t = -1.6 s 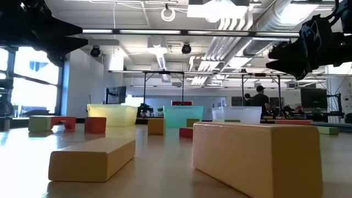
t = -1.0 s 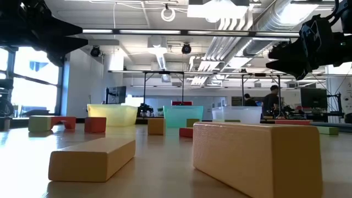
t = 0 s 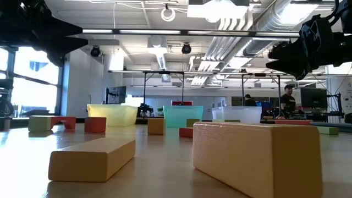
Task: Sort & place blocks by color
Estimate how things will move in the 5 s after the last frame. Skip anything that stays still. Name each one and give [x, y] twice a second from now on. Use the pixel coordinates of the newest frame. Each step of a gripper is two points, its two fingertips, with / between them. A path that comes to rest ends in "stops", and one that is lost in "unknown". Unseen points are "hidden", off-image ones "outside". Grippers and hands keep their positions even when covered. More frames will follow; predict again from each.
robot's right gripper: [268, 58]/[266, 66] [268, 58]/[266, 66] [268, 58]/[266, 66] [268, 58]/[266, 66] [268, 58]/[266, 66] [267, 56]/[266, 66] [266, 39]/[266, 52] [267, 32]/[271, 42] [276, 43]/[285, 50] [306, 68]/[320, 70] [294, 89]/[306, 87]

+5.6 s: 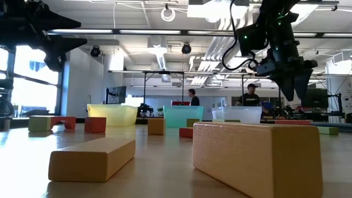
green rectangular block: [327, 130] [327, 130] [326, 130] [326, 130] [303, 118] [253, 90] [232, 81] [233, 90] [235, 99] [235, 105] [235, 105]
robot's left gripper: [87, 40]/[82, 26] [87, 41]/[82, 27] [88, 41]/[83, 27] [88, 43]/[85, 29] [89, 45]/[86, 31] [88, 27]/[85, 14] [86, 27]/[86, 17] [94, 38]/[96, 30] [100, 73]/[104, 67] [91, 85]/[96, 82] [72, 93]/[78, 94]
robot's right gripper: [291, 101]/[300, 100] [294, 109]/[303, 107] [314, 126]/[325, 123] [321, 137]/[331, 135] [293, 122]/[298, 123] [242, 86]/[246, 87] [226, 79]/[229, 81] [227, 103]/[231, 103] [231, 108]/[235, 108] [234, 109]/[238, 110] [232, 109]/[238, 110]

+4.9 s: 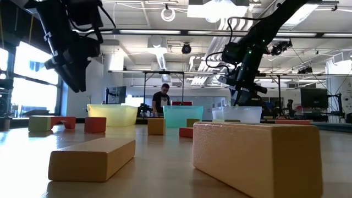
red arch block: [62, 123] [62, 123] [62, 123] [62, 123] [62, 123] [63, 121] [78, 109] [116, 79] [113, 98] [116, 115] [117, 119]
robot's left gripper: [78, 92]/[83, 92] [63, 94]/[69, 95] [54, 103]/[62, 102] [54, 112]/[61, 113] [57, 118]/[64, 119] [59, 122]/[62, 123] [78, 108]/[81, 108] [119, 77]/[122, 76] [114, 95]/[119, 95] [113, 101]/[119, 101] [117, 98]/[124, 97]
robot's right gripper: [233, 109]/[237, 110] [229, 108]/[238, 110] [224, 105]/[232, 109] [221, 103]/[229, 108] [221, 103]/[229, 108] [214, 91]/[221, 95] [210, 70]/[217, 75] [204, 66]/[212, 72] [198, 60]/[208, 66] [196, 47]/[205, 56] [181, 37]/[188, 47]

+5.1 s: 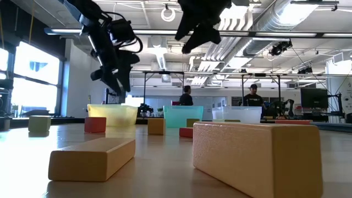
orange cube block: [156, 127] [156, 127] [156, 127] [156, 126] [155, 122] [160, 101] [176, 94] [184, 97] [190, 102] [189, 106] hidden
robot's left gripper: [122, 93]/[129, 91] [128, 77]/[136, 71] [120, 78]/[129, 73] [120, 78]/[129, 73] [119, 78]/[127, 74] [119, 78]/[126, 74] [121, 76]/[127, 71] [119, 73]/[129, 66] [116, 77]/[127, 70] [103, 98]/[115, 96] [89, 113]/[101, 114]
robot's right gripper: [178, 42]/[184, 51] [171, 76]/[172, 81] [161, 101]/[161, 104] [157, 125]/[158, 125] [155, 126]/[157, 127] [159, 100]/[162, 101] [175, 92]/[178, 93] [186, 98]/[188, 99] [188, 104]/[189, 104] [185, 105]/[188, 105] [184, 105]/[187, 105]

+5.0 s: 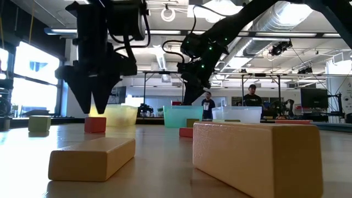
red cube block: [95, 125] [94, 125] [100, 120] [107, 110] [114, 99] [114, 103] [111, 112] [109, 120] [111, 121] stops
robot's left gripper: [89, 113]/[101, 114] [85, 127]/[95, 130] [93, 123]/[99, 124] [111, 103]/[116, 103] [113, 101]/[117, 101] [114, 95]/[117, 95] [113, 99]/[118, 99] [112, 99]/[119, 100] stops
robot's right gripper: [184, 105]/[187, 105] [186, 104]/[188, 104] [186, 88]/[188, 89] [192, 71]/[195, 74] [196, 67]/[198, 70] [193, 62]/[198, 65] [189, 71]/[196, 73] [214, 73]/[221, 70] [246, 87]/[251, 82] [236, 99]/[246, 100] [214, 97]/[226, 101]

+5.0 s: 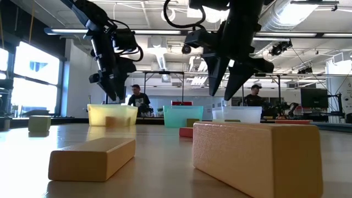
olive green block: [230, 127] [230, 127] [230, 123] [227, 106] [223, 84] [230, 95] [235, 105] hidden hidden hidden hidden
robot's left gripper: [115, 100]/[121, 99] [116, 99]/[122, 99] [116, 99]/[122, 99] [116, 99]/[122, 99] [117, 99]/[123, 98] [131, 94]/[136, 92] [148, 81]/[153, 78] [154, 77]/[160, 72] [155, 74]/[162, 66] [154, 66]/[160, 54] [138, 47]/[133, 28]
robot's right gripper: [214, 97]/[226, 101] [219, 125]/[230, 126] [222, 127]/[223, 127] [214, 97]/[215, 97] [220, 84]/[220, 84] [230, 94]/[230, 94] [232, 109]/[232, 109] [232, 110]/[233, 110] [228, 106]/[233, 106] [225, 92]/[231, 94] [221, 84]/[228, 87]

